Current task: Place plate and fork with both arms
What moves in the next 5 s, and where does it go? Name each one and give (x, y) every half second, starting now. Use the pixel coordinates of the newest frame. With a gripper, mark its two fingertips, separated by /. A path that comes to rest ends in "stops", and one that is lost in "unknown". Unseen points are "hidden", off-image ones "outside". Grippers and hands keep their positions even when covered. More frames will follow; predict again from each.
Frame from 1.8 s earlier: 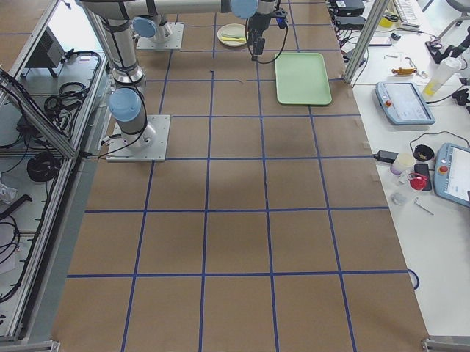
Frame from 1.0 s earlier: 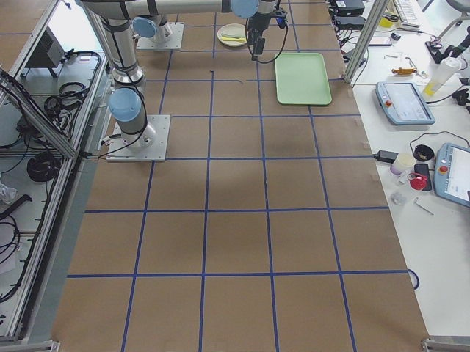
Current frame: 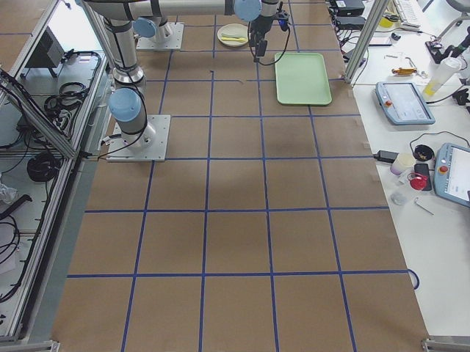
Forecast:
robot's left gripper: outside/(251, 7) outside/(250, 7) outside/(251, 6) outside outside/(246, 3) (238, 8)/(239, 15) (233, 17)/(234, 24) (231, 23)/(232, 28) (231, 27)/(231, 30) (237, 23)/(237, 24) (243, 15)/(243, 15)

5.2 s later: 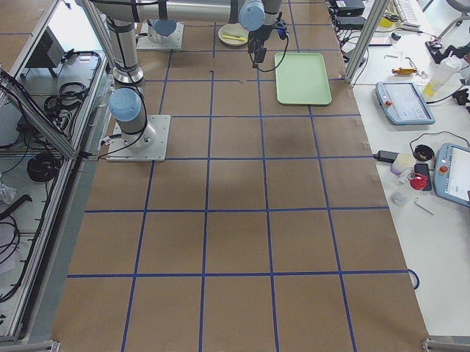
cream round plate: (234, 34) (234, 34) (234, 34) (234, 34) (236, 34) (238, 34) (241, 34) (252, 31) (269, 34) (288, 49) (304, 62)
yellow plastic fork: (234, 37) (234, 37) (234, 37) (234, 37) (236, 38) (238, 38) (241, 37) (252, 34) (268, 37) (287, 53) (302, 67)
pale green spoon: (234, 34) (234, 34) (234, 34) (234, 34) (236, 34) (238, 34) (241, 34) (252, 31) (268, 34) (286, 49) (301, 63)
robot's left gripper: (242, 16)/(242, 16) (238, 20)/(238, 23) (235, 22)/(236, 26) (232, 26)/(232, 30) (235, 28)/(235, 30) (239, 25)/(239, 26) (241, 24)/(241, 25) (247, 15)/(247, 15) (265, 22)/(265, 23) (285, 40)/(286, 40) (294, 55)/(294, 55)

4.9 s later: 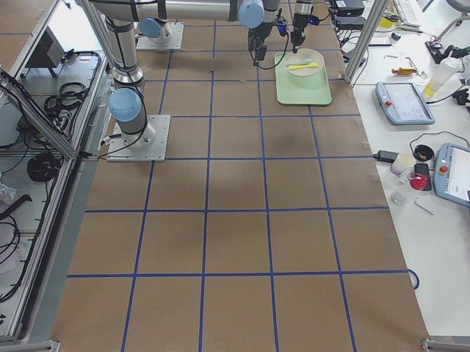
cream round plate: (304, 62) (303, 67) (302, 73) stops
yellow plastic fork: (303, 66) (302, 71) (301, 76) stops
pale green spoon: (301, 62) (300, 67) (298, 72) stops
robot's left gripper: (294, 53)/(294, 53) (292, 60)/(292, 60) (291, 56)/(294, 58) (283, 29)/(287, 37) (273, 6)/(277, 15) (270, 2)/(274, 12) (270, 5)/(275, 14) (269, 6)/(273, 16) stops
robot's right gripper: (251, 52)/(255, 65) (252, 50)/(256, 64) (252, 50)/(256, 64) (266, 51)/(270, 65) (287, 55)/(289, 69) (299, 61)/(301, 72) (302, 68)/(303, 77) (302, 72)/(303, 81) (301, 73)/(302, 80) (298, 73)/(299, 81) (293, 76)/(294, 84)

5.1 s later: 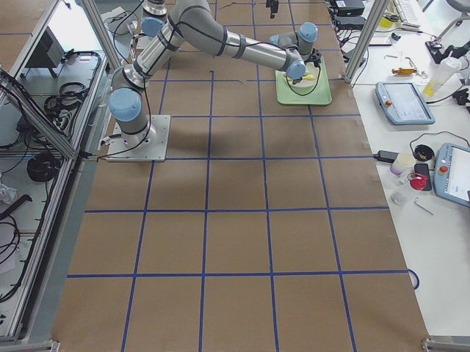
yellow plastic fork: (300, 78) (301, 78) (301, 79) (301, 79) (301, 79) (301, 79) (302, 78) (304, 80) (307, 82) (310, 85) (311, 88)
robot's left gripper: (268, 8)/(272, 18) (268, 9)/(272, 19) (268, 8)/(272, 18) (267, 8)/(271, 18) (265, 12)/(270, 22) (266, 15)/(270, 24) (266, 15)/(270, 25) (266, 17)/(270, 26) stops
robot's right gripper: (292, 76)/(294, 84) (292, 76)/(293, 84) (295, 74)/(296, 82) (296, 76)/(297, 84) (296, 77)/(297, 84) (295, 78)/(297, 85) (296, 81)/(296, 83) (296, 79)/(296, 81) (298, 70)/(298, 72) (303, 83)/(303, 85) (308, 95)/(308, 97)

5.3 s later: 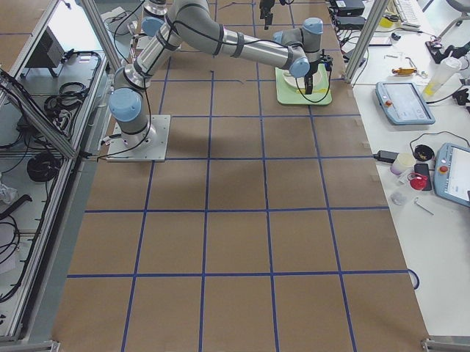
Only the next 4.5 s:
yellow plastic fork: (311, 91) (304, 98) stops
robot's left gripper: (262, 19)/(266, 29) (261, 20)/(266, 30) (262, 18)/(266, 27) (260, 10)/(265, 20) outside/(266, 3) outside/(263, 1) outside outside outside/(255, 3) outside/(255, 4)
robot's right gripper: (306, 94)/(306, 96) (299, 95)/(299, 97) (297, 87)/(299, 95) (288, 69)/(291, 81) (272, 52)/(275, 65) (262, 45)/(266, 59) (258, 47)/(261, 61) (256, 46)/(260, 60) (259, 43)/(262, 56) (258, 43)/(261, 57)

